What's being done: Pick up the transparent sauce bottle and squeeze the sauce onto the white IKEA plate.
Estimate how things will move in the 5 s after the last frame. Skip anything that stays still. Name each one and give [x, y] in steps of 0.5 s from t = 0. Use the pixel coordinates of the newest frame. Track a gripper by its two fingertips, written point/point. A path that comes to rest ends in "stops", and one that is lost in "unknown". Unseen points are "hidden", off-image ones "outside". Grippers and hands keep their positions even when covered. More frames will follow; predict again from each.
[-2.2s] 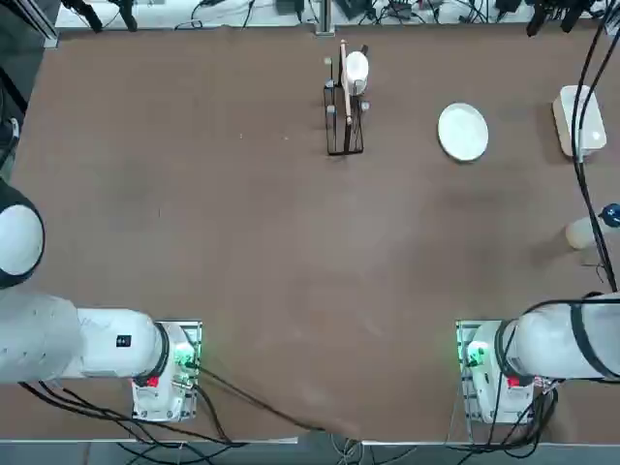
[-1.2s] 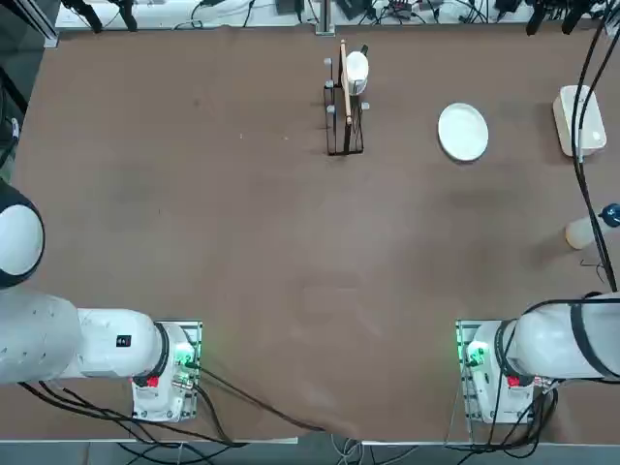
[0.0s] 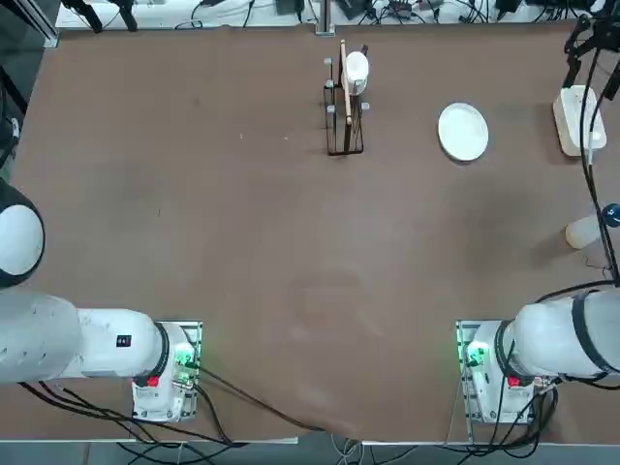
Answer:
right gripper: [567, 87]/[607, 98] [545, 108]/[578, 122] [540, 133]/[566, 147] [557, 151]/[575, 168] [571, 165]/[581, 187] [583, 178]/[585, 205] [593, 190]/[591, 218] [601, 203]/[595, 230] [603, 212]/[594, 237] [601, 215]/[593, 238] [601, 215]/[592, 233]

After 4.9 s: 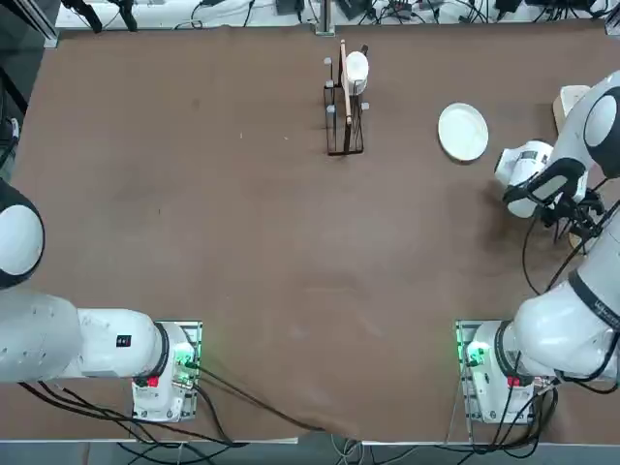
transparent sauce bottle with blue cap: [593, 230] [589, 206] [570, 164] [538, 136] [507, 125] [476, 114] [455, 114] [437, 117] stops
right gripper: [601, 217]/[592, 235] [598, 194]/[591, 211] [578, 155]/[576, 170] [544, 128]/[547, 144] [512, 116]/[517, 132] [480, 104]/[487, 121] [460, 103]/[466, 121] [445, 107]/[447, 125] [438, 111]/[441, 131] stops

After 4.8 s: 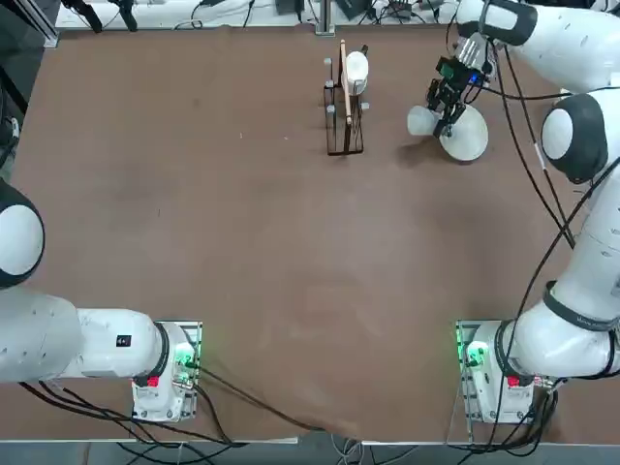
transparent sauce bottle with blue cap: [432, 122] [434, 114] [436, 108] [445, 104] [453, 104] [458, 107] [461, 111] [460, 117] [450, 118] [442, 111] [440, 103]
right gripper: [434, 113]/[437, 136] [438, 106]/[439, 130] [441, 99]/[441, 123] [449, 94]/[451, 120] [457, 94]/[460, 122] [462, 97]/[465, 126] [467, 101]/[470, 131] [466, 108]/[468, 139] [455, 108]/[457, 139] [447, 102]/[447, 132] [446, 94]/[444, 124]

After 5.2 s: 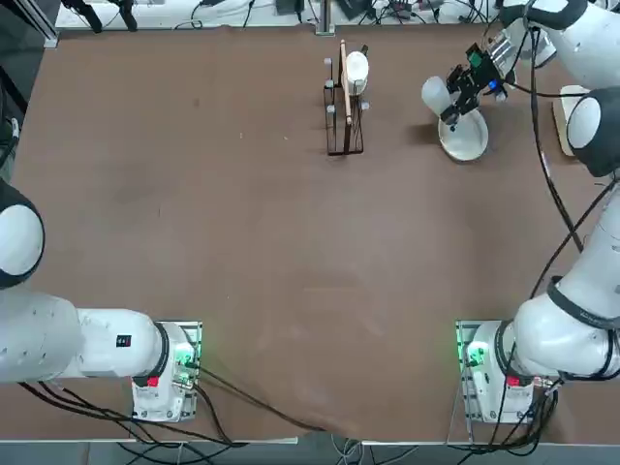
transparent sauce bottle with blue cap: [441, 100] [457, 97] [461, 103] [455, 105] [449, 108] [444, 110] [451, 110] [475, 111] [498, 116] [520, 128] [551, 156]
right gripper: [447, 91]/[445, 119] [463, 89]/[461, 117] [467, 95]/[466, 124] [461, 97]/[462, 123] [455, 99]/[459, 123] [449, 102]/[455, 122] [456, 99]/[461, 116] [480, 99]/[486, 116] [504, 105]/[510, 120] [527, 119]/[531, 134] [560, 145]/[562, 161]

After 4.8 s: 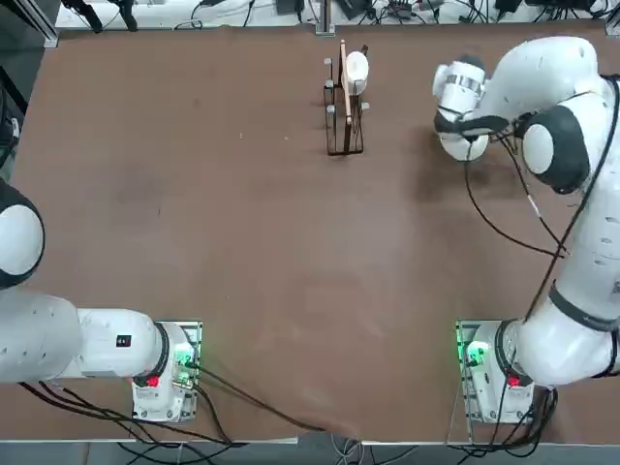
transparent sauce bottle with blue cap: [531, 137] [571, 176] [597, 213] [603, 236] [604, 244] stops
right gripper: [539, 127]/[542, 142] [581, 164]/[582, 180] [607, 198]/[604, 215] [612, 220]/[604, 237] [612, 229]/[603, 246] [611, 230]/[601, 247] [609, 230]/[599, 248] [611, 228]/[595, 253] [611, 226]/[595, 252] [608, 226]/[599, 251] [595, 214]/[590, 239]

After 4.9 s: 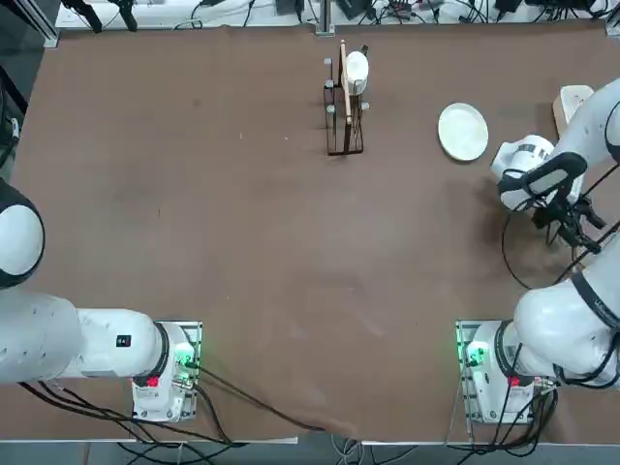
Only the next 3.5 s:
right gripper: [603, 226]/[597, 251] [574, 179]/[569, 205] [545, 144]/[546, 169] [517, 122]/[528, 141] [490, 99]/[510, 114] [480, 70]/[509, 80] [499, 35]/[532, 43] [535, 16]/[568, 25]

